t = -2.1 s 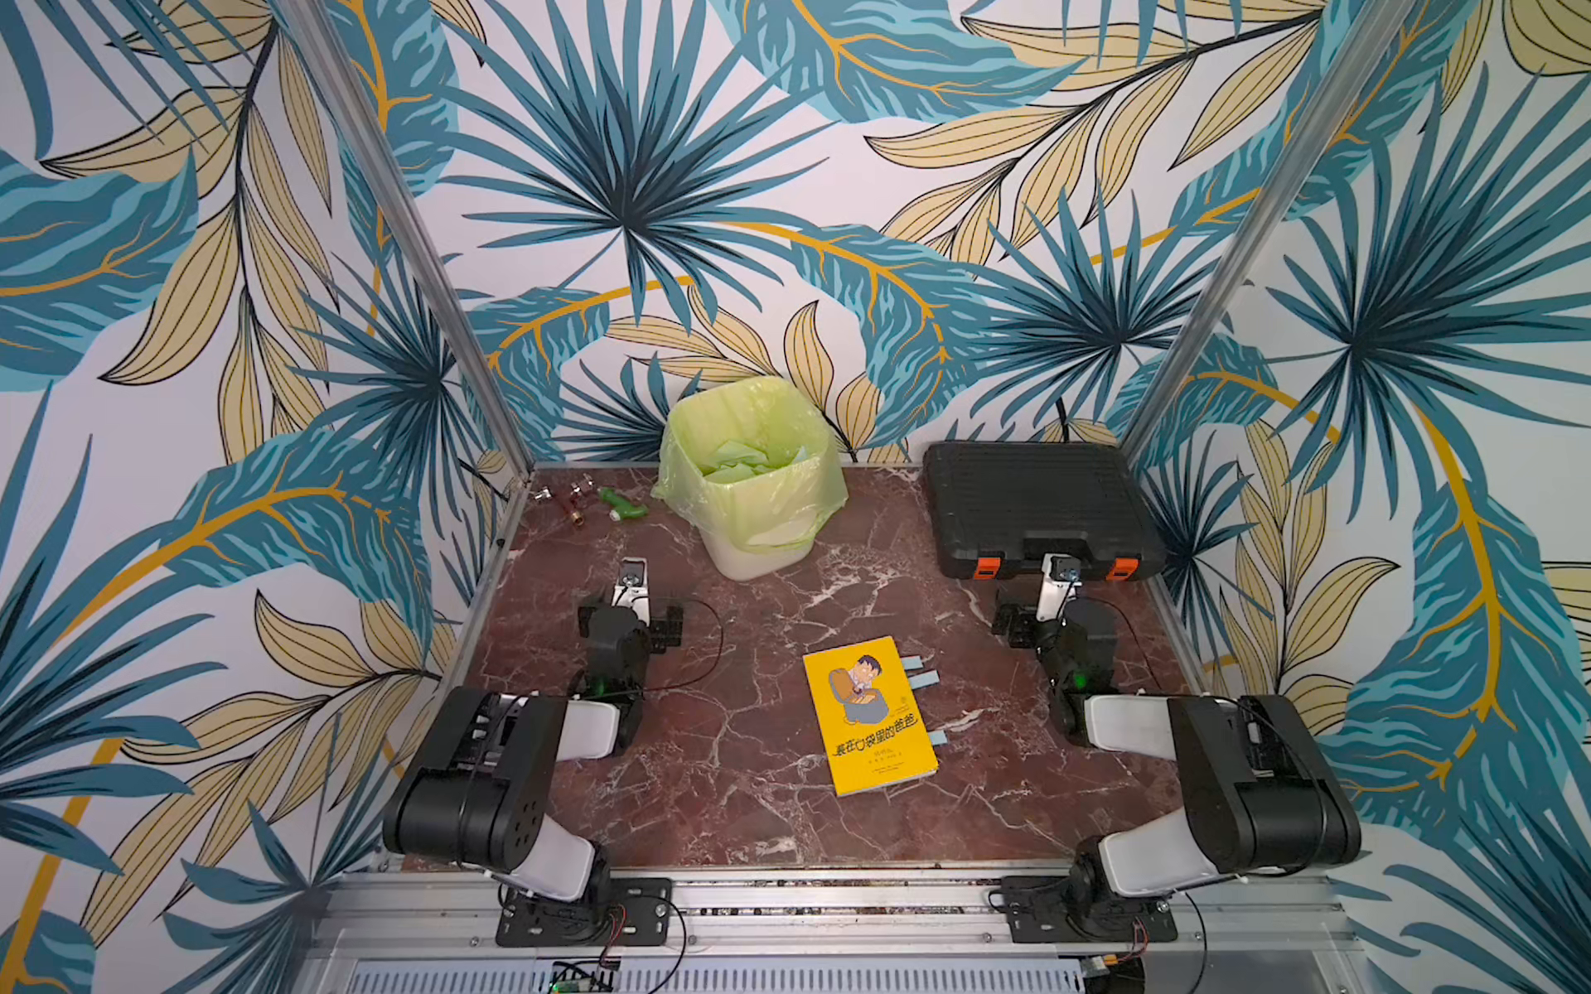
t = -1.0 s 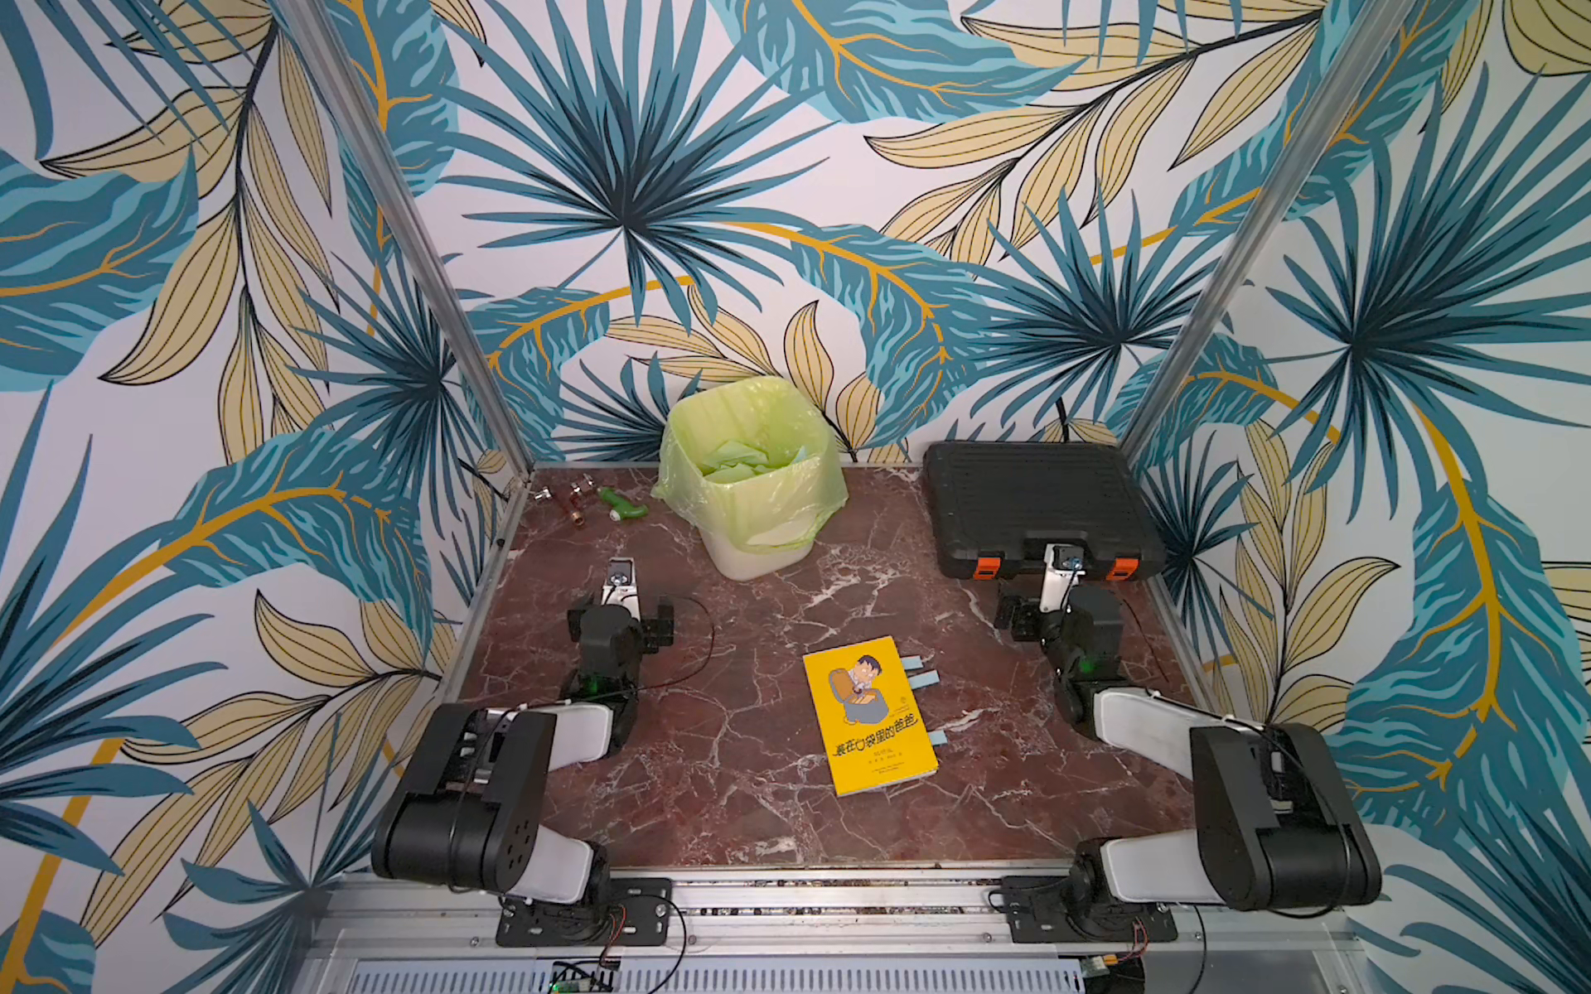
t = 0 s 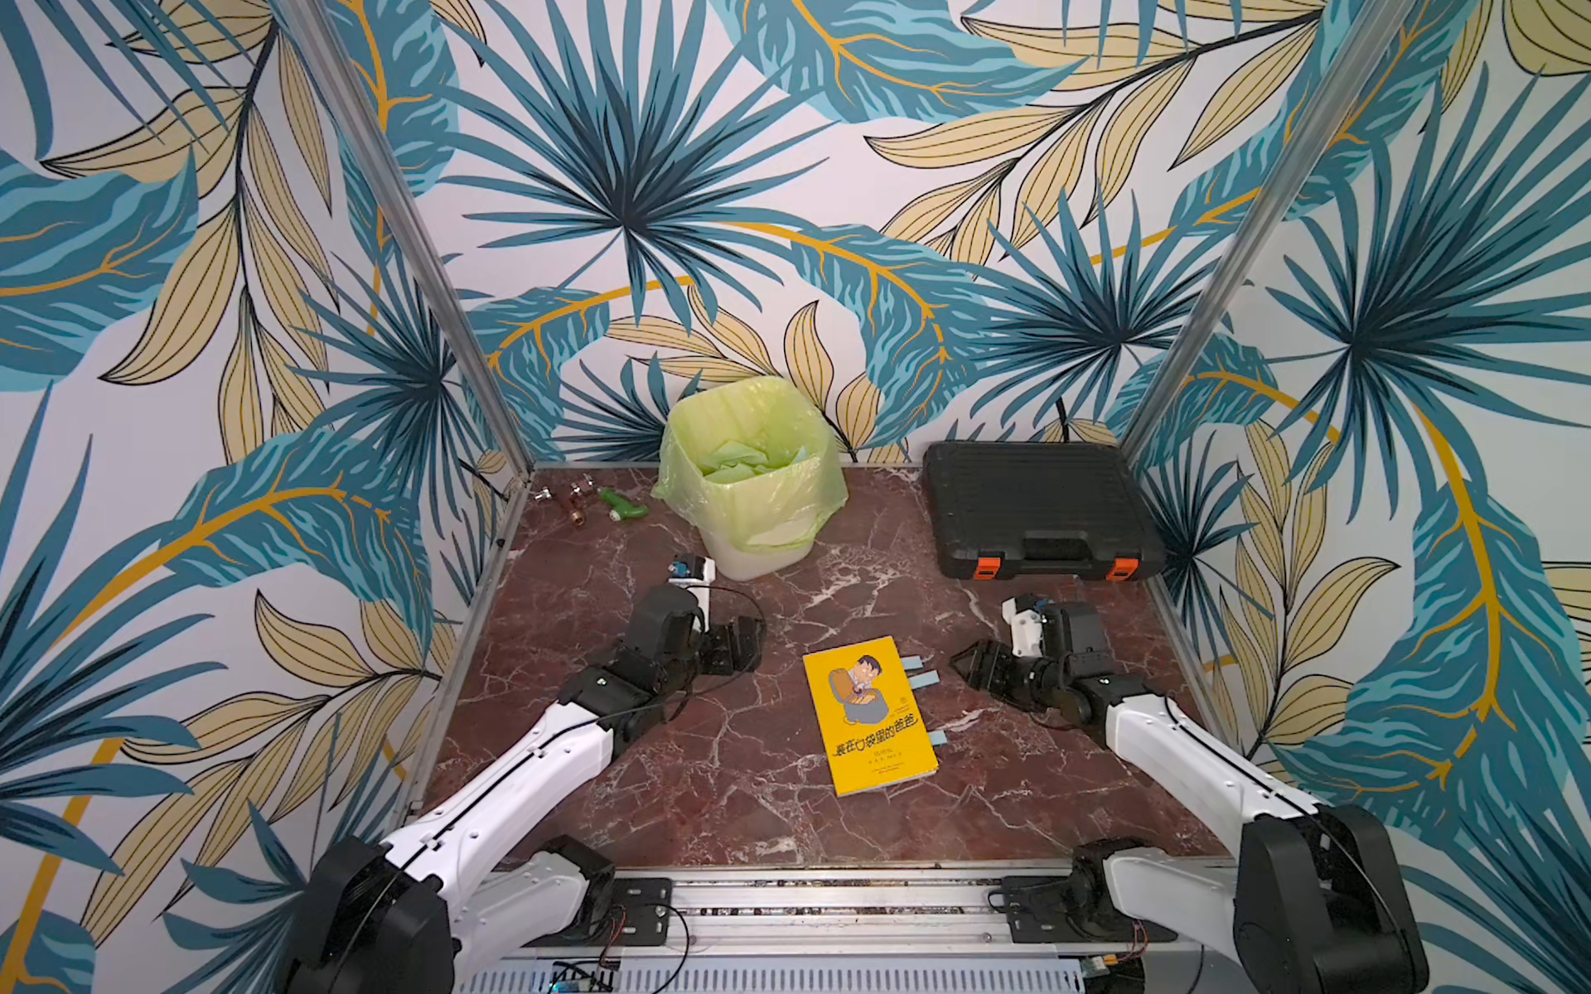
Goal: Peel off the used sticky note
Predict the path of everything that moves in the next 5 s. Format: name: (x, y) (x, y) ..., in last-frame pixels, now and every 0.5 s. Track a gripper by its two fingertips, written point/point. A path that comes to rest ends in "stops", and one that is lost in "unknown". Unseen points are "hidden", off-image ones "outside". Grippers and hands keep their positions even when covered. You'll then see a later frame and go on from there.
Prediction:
blue sticky note: (917, 681) (917, 681) (916, 679) (907, 670) (880, 659) (833, 659) (836, 599) (806, 423) hidden hidden hidden
left gripper: (708, 619)/(758, 631) (757, 638)/(780, 653) (772, 643)/(791, 659) (809, 654)/(826, 671) (854, 672)/(869, 688) (860, 683)/(873, 698) (831, 671)/(846, 685) (802, 669)/(819, 679) (795, 671)/(813, 681) (809, 680)/(823, 693) (829, 688)/(839, 702)
right gripper: (950, 659)/(962, 673) (921, 667)/(933, 679) (908, 667)/(918, 677) (899, 659)/(903, 664) (873, 645)/(875, 649) (845, 639)/(848, 644) (849, 582)/(851, 587) (823, 413)/(828, 420) (791, 417)/(802, 435) (846, 510)/(859, 528) (897, 596)/(909, 610)

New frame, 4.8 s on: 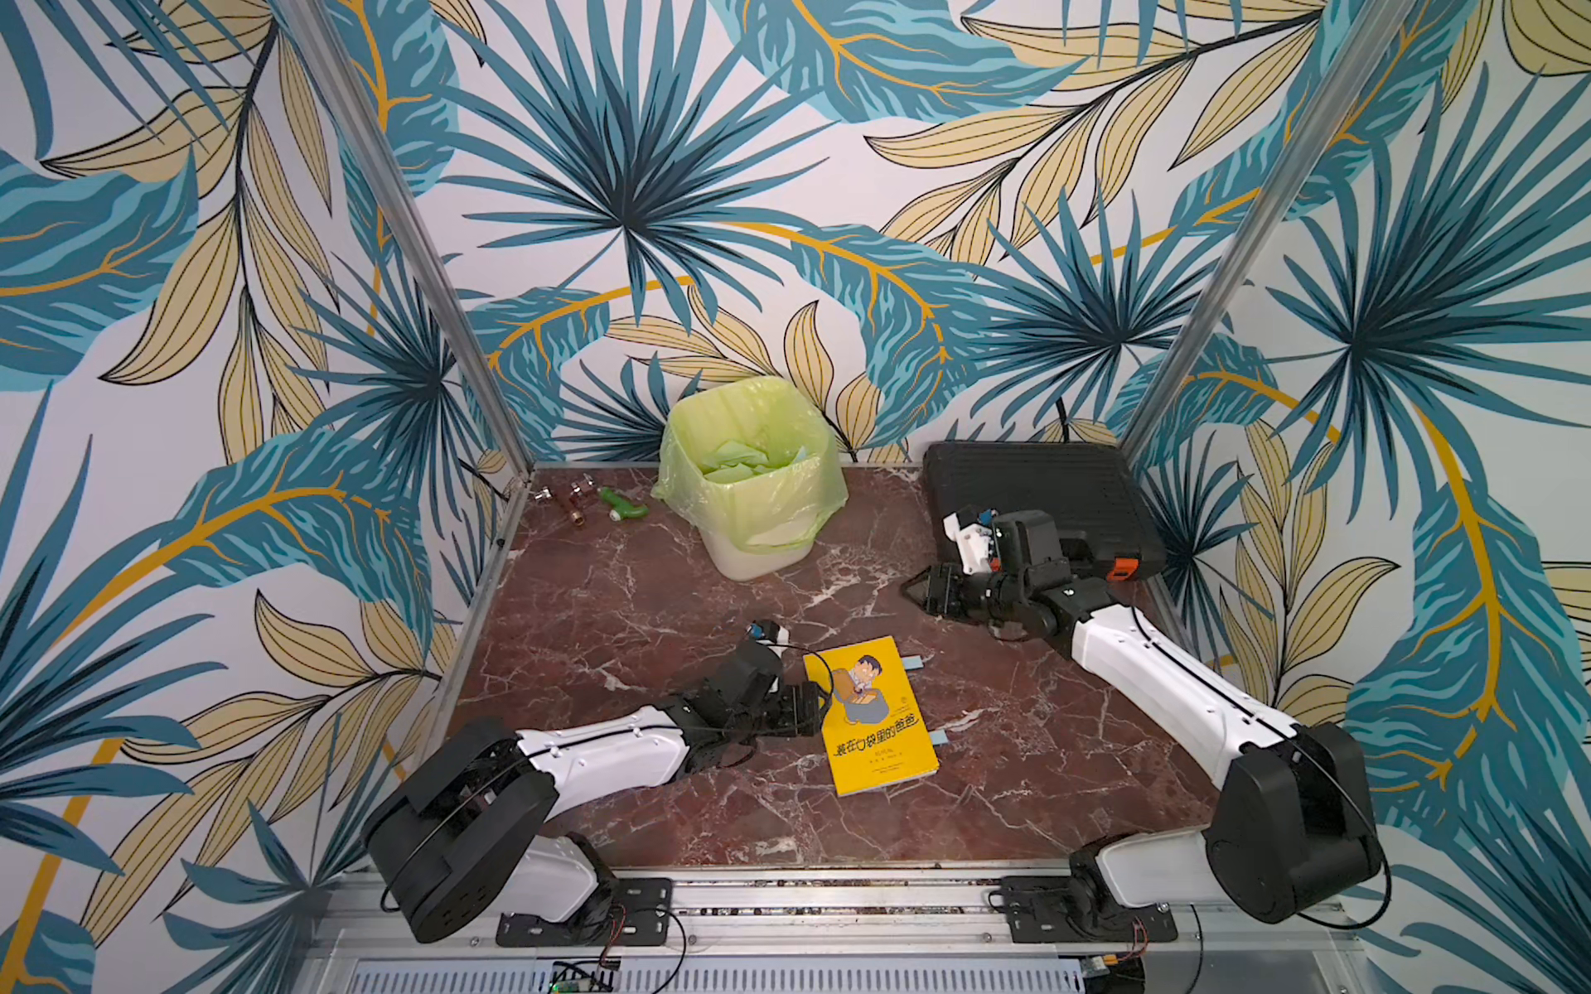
blue sticky note: (932, 738) (932, 738) (932, 738) (932, 739) (930, 737) (932, 729) (922, 741) (904, 759) (889, 736) stops
left gripper: (820, 688)/(833, 703) (841, 688)/(849, 701) (862, 688)/(866, 699) (870, 688)/(873, 698) (870, 688)/(873, 698) (870, 686)/(873, 696) (870, 682)/(872, 693) (862, 677)/(864, 690) (858, 673)/(858, 691) (873, 695)/(867, 715) (872, 709)/(864, 726)
right gripper: (900, 586)/(912, 601) (892, 610)/(904, 623) (883, 634)/(896, 645) (880, 652)/(891, 659) (878, 654)/(883, 659) (873, 649)/(878, 654) (871, 659)/(876, 663) (868, 674)/(873, 679) (869, 650)/(874, 655) stops

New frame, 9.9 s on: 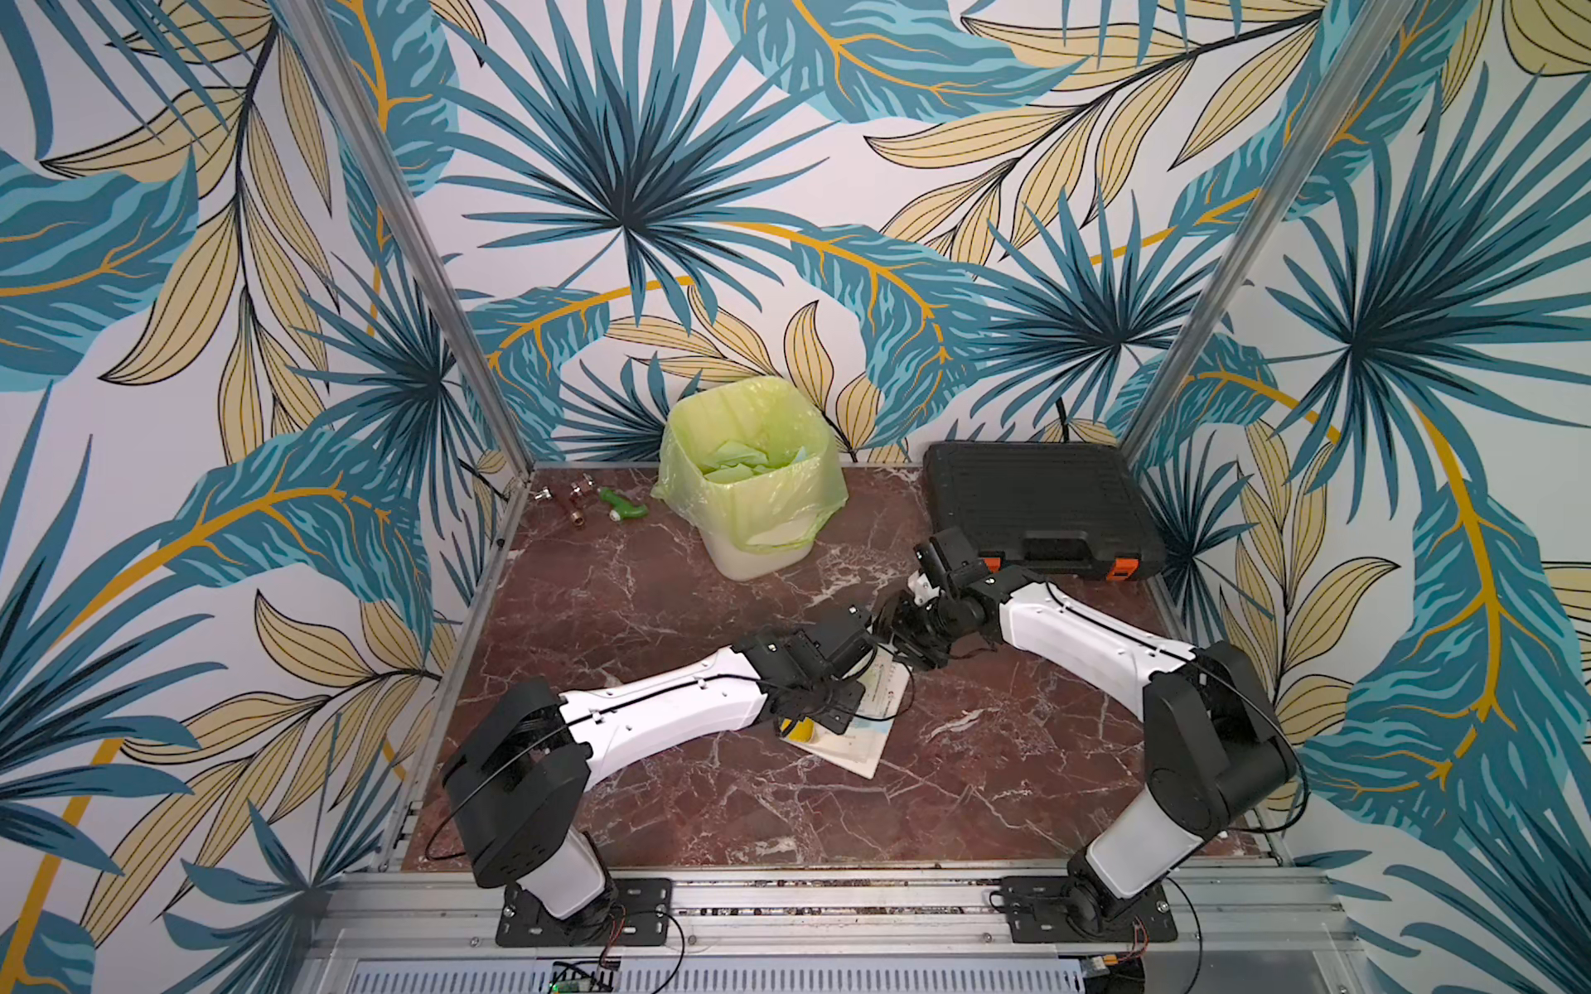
yellow book: (848, 693) (848, 691) (845, 686) (845, 686) (845, 686) (850, 677) (850, 674) (842, 671) (832, 667) stops
blue sticky note: (868, 726) (878, 738) (875, 733) (871, 737) (857, 747) (894, 630) (815, 470) (795, 453) stops
left gripper: (855, 703)/(845, 721) (843, 698)/(835, 716) (840, 693)/(833, 711) (840, 693)/(833, 711) (844, 693)/(837, 711) (839, 687)/(833, 704) (832, 684)/(827, 701) (820, 683)/(815, 701) (802, 681)/(797, 699) stops
right gripper: (873, 636)/(885, 654) (895, 696)/(910, 708) (878, 726)/(892, 738) (880, 728)/(886, 734) (871, 743)/(876, 748) (902, 631)/(907, 636) (825, 477)/(830, 481) (788, 435)/(802, 454) (827, 504)/(842, 520) (846, 620)/(861, 630) (843, 660)/(858, 668)

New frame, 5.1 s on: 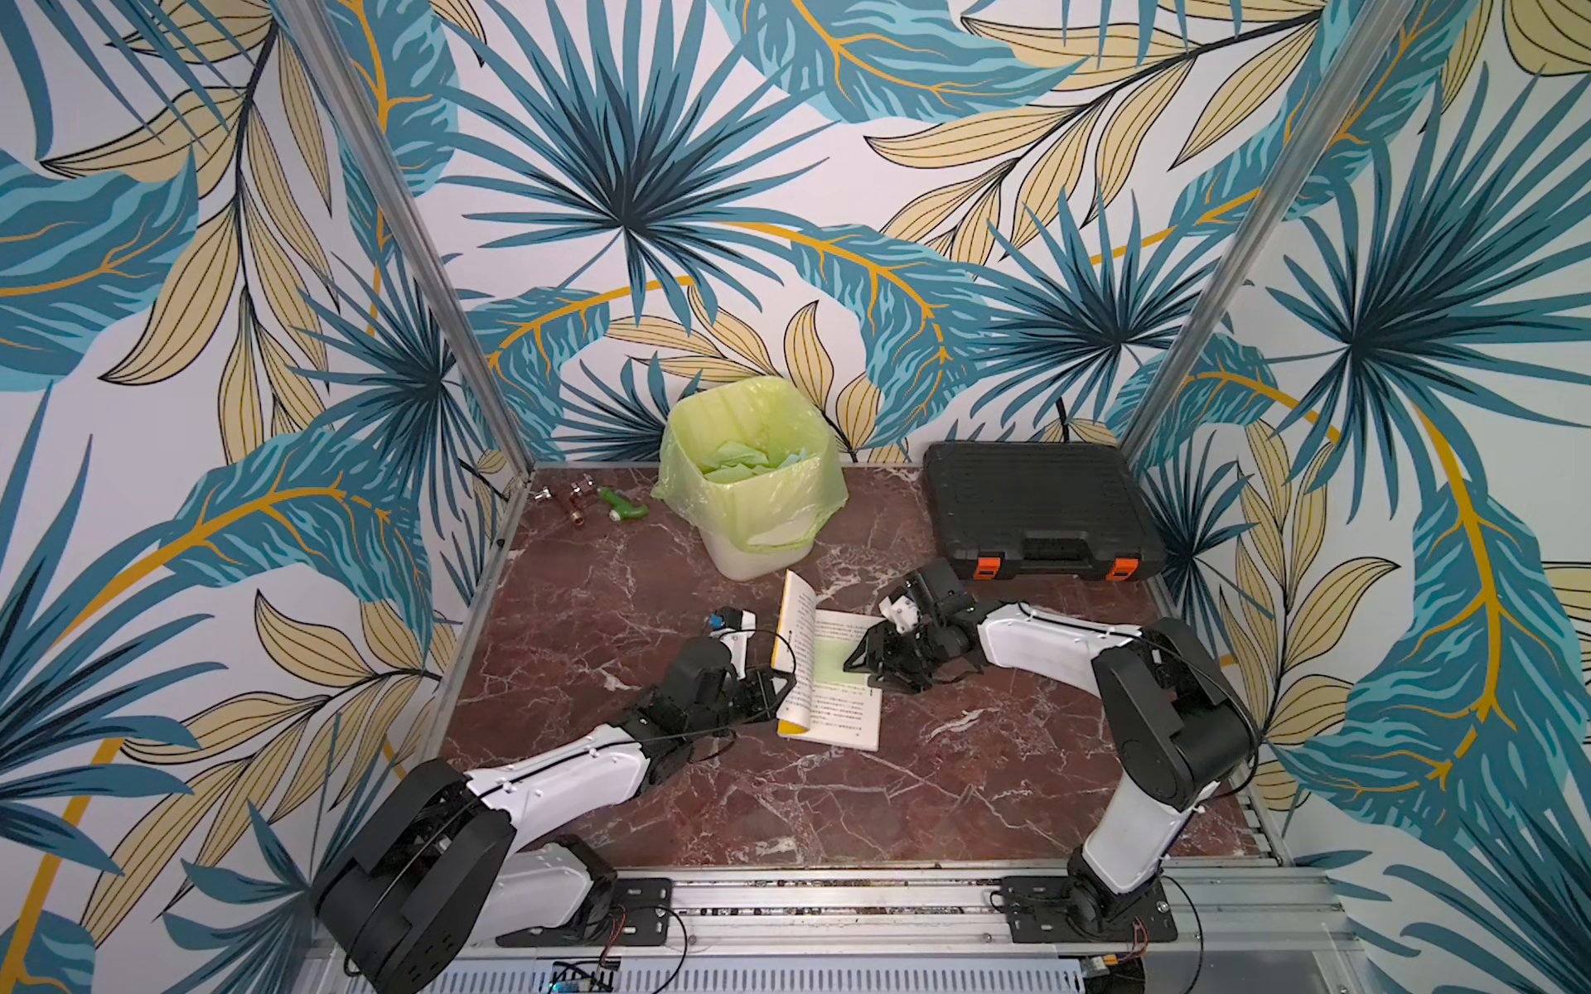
yellow book: (828, 666) (828, 666) (828, 666) (828, 666) (828, 666) (816, 664) (794, 663) (787, 662) (778, 659) (773, 655) (794, 651)
blue sticky note: hidden hidden hidden (895, 646) (895, 646) (886, 641) (876, 630) (867, 617) (852, 599) (827, 591) (846, 619)
green sticky note: (840, 663) (838, 656) (850, 639) (873, 544) (798, 425) (774, 459) stops
left gripper: (791, 681)/(786, 698) (791, 681)/(786, 698) (791, 681)/(786, 698) (788, 681)/(783, 698) (788, 681)/(783, 698) (774, 679)/(769, 696) (741, 685)/(738, 700) (729, 688)/(726, 703) (723, 688)/(720, 703) (734, 679)/(731, 695) (764, 660)/(761, 679)
right gripper: (843, 663)/(858, 671) (843, 659)/(848, 663) (860, 646)/(865, 651) (883, 547)/(887, 552) (808, 430)/(813, 435) (794, 429)/(810, 451) (842, 509)/(857, 524) (865, 569)/(878, 582) (860, 584)/(873, 595) (850, 582)/(864, 595) (848, 577)/(863, 592)

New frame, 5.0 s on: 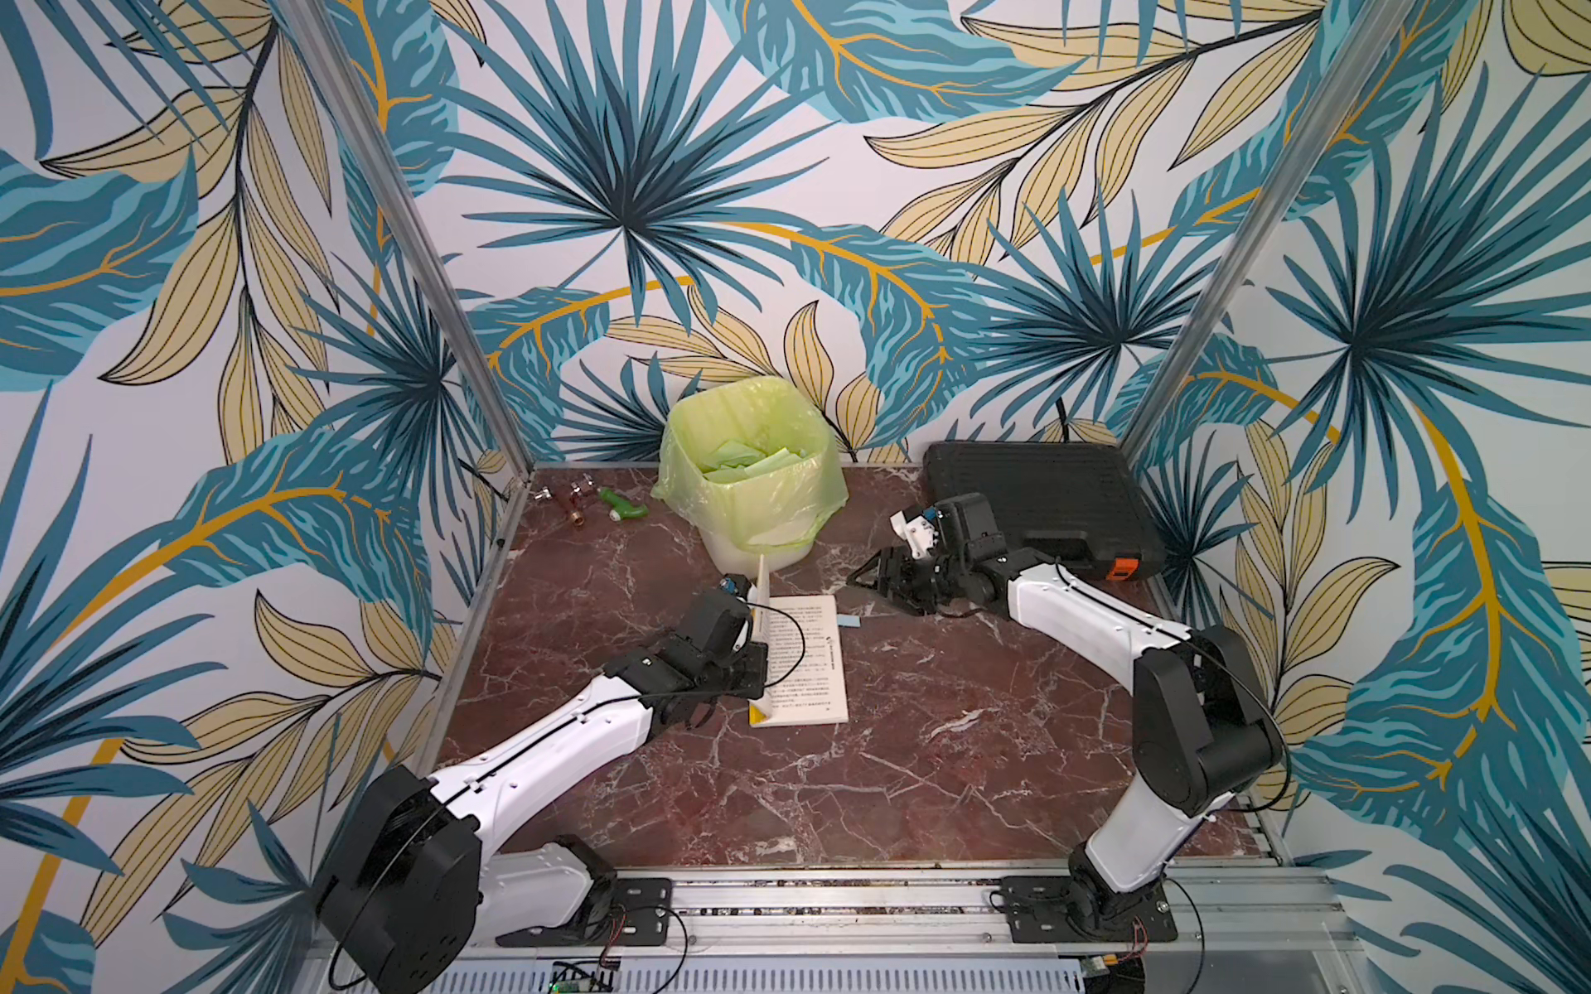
blue sticky note: (848, 621) (848, 621) (848, 621) (848, 621) (848, 621) (843, 624) (843, 624) (841, 615) (828, 603) (821, 597) hidden
left gripper: (766, 659)/(763, 678) (773, 659)/(771, 678) (773, 659)/(771, 678) (776, 659)/(773, 678) (776, 659)/(773, 678) (776, 659)/(773, 678) (776, 659)/(773, 678) (778, 659)/(775, 678) (798, 662)/(794, 682) (822, 670)/(815, 690) (838, 673)/(830, 693)
right gripper: (848, 577)/(863, 591) (845, 596)/(860, 606) (828, 579)/(845, 586) (825, 596)/(843, 601) (825, 604)/(843, 611) (830, 614)/(843, 621) (835, 616)/(840, 621) (833, 610)/(838, 615) (822, 602)/(827, 607) (816, 596)/(821, 601) (817, 584)/(822, 589)

